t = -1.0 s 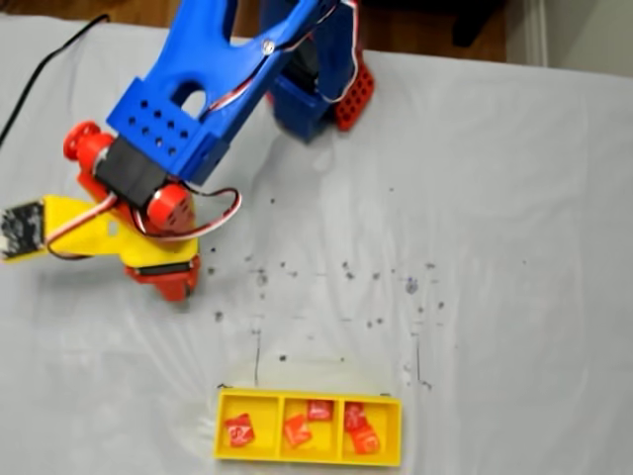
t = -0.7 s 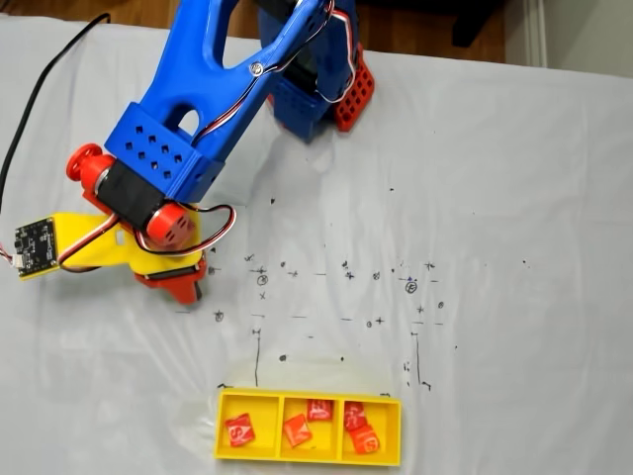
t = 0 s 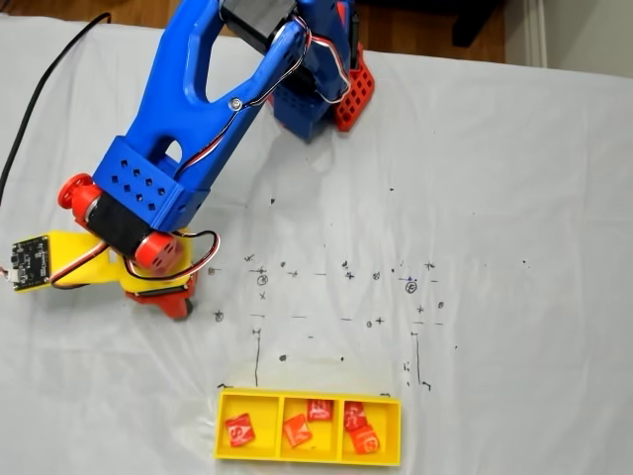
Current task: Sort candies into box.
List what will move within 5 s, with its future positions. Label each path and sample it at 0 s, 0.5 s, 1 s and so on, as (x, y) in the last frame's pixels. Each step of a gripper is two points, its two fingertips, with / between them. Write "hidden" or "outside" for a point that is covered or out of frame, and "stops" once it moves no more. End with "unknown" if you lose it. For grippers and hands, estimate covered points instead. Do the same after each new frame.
gripper: (170, 308)/(229, 298) (175, 314)/(229, 305) (174, 318)/(197, 315) (178, 337)/(202, 336) (233, 426)/(261, 428) (253, 455)/(278, 457) (252, 443)/(277, 443) (253, 441)/(343, 443) (247, 437)/(260, 438) (297, 354)/(297, 354) (361, 266)/(362, 266)

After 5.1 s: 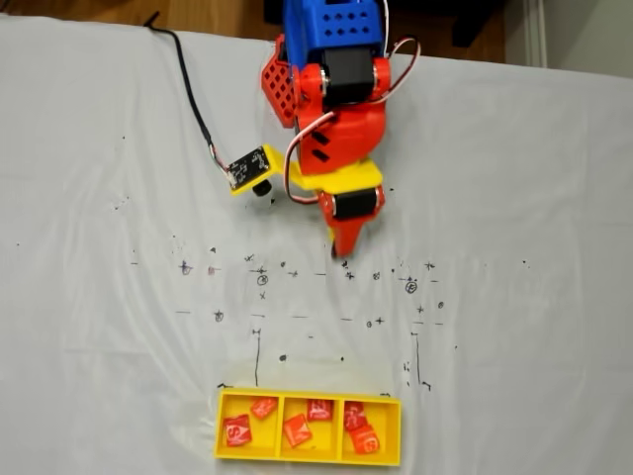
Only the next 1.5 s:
gripper: (361, 257)/(361, 257) (349, 238)/(349, 238) (326, 238)/(326, 238) (326, 238)/(326, 238)

